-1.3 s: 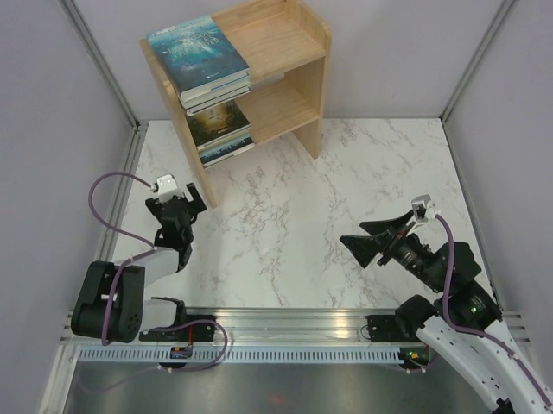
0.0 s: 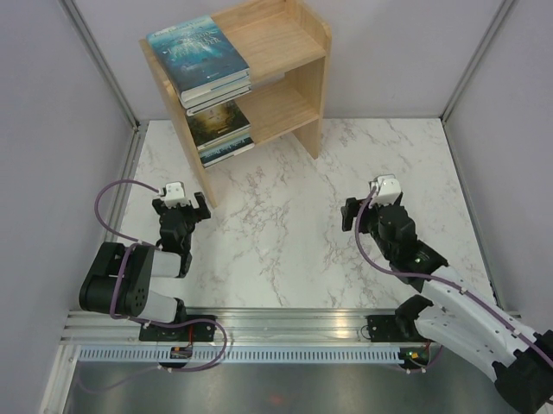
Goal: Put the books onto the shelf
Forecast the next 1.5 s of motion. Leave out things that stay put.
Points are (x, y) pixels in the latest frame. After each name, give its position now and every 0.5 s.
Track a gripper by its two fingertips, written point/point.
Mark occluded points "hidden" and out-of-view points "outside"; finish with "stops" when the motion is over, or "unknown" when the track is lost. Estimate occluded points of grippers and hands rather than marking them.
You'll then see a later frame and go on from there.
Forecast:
robot's right gripper: (343, 207)/(373, 203) (367, 214)/(397, 212) (381, 203)/(409, 207) (373, 196)/(401, 196)

